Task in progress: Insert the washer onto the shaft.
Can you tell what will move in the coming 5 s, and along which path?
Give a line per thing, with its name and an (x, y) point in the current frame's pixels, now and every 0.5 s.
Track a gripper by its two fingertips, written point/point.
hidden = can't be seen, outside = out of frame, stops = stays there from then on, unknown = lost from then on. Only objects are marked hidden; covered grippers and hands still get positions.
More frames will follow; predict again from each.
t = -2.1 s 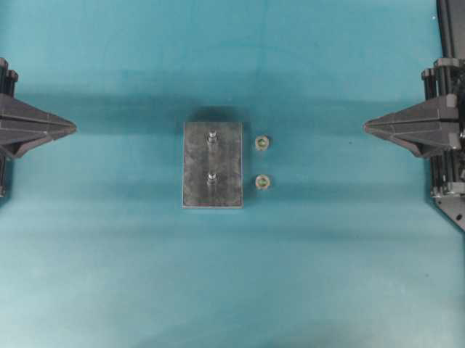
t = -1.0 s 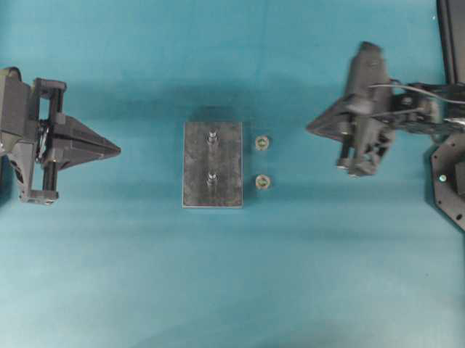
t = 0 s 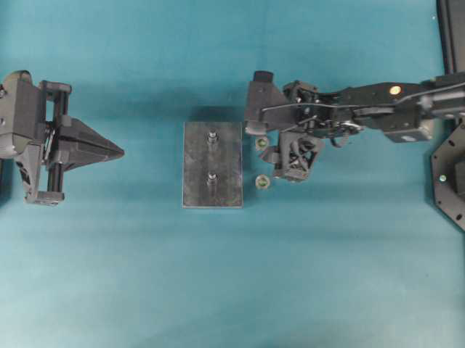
metal washer: (262, 143) (262, 143) (262, 143) (262, 143) (249, 140) (226, 136) (214, 134) (213, 135) (213, 135) stops
robot's right gripper: (262, 161)/(266, 131) (258, 155)/(262, 126) (259, 159)/(263, 130) (260, 154)/(261, 140) (246, 140)/(248, 125) (215, 140)/(216, 124) (213, 143)/(213, 127) (211, 140)/(211, 125) (212, 142)/(212, 126) (211, 153)/(212, 120) (227, 157)/(229, 123)

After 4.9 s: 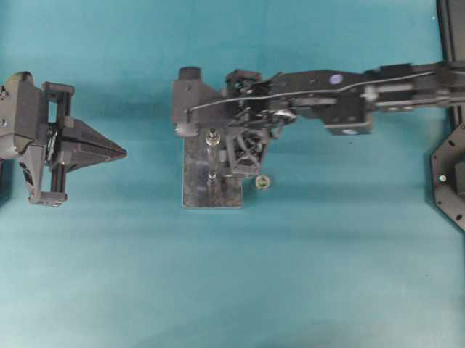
metal washer: (263, 182) (263, 182) (263, 182) (263, 182) (258, 176) (237, 171) (217, 174) (211, 176) stops
robot's left gripper: (122, 150)/(122, 152) (121, 150)/(121, 151) (121, 150)/(121, 152) (121, 151)/(121, 153) (121, 151)/(121, 153) (121, 153)/(121, 155) (121, 153)/(121, 155) (121, 154)/(120, 156) (119, 153)/(119, 155) (116, 153)/(116, 154) (112, 152)/(112, 154)
robot's right gripper: (219, 156)/(220, 123) (260, 181)/(262, 149) (262, 201)/(264, 170) (262, 198)/(264, 176) (266, 190)/(267, 175) (231, 179)/(231, 163) (211, 184)/(212, 168) (212, 181)/(212, 165) (214, 182)/(215, 166) (213, 197)/(215, 163) (210, 189)/(214, 157)

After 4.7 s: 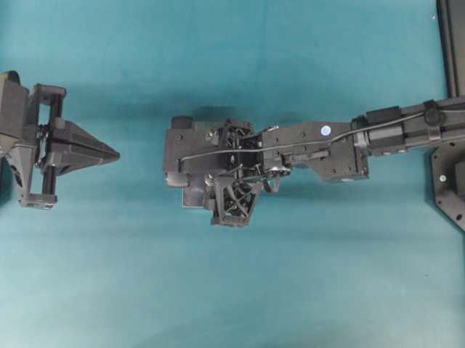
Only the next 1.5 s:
robot's left gripper: (114, 152)/(114, 154) (111, 152)/(111, 154) (108, 151)/(108, 153) (100, 155)/(100, 157)
robot's right gripper: (207, 204)/(210, 170) (213, 204)/(214, 171) (221, 197)/(223, 164) (248, 183)/(252, 150)

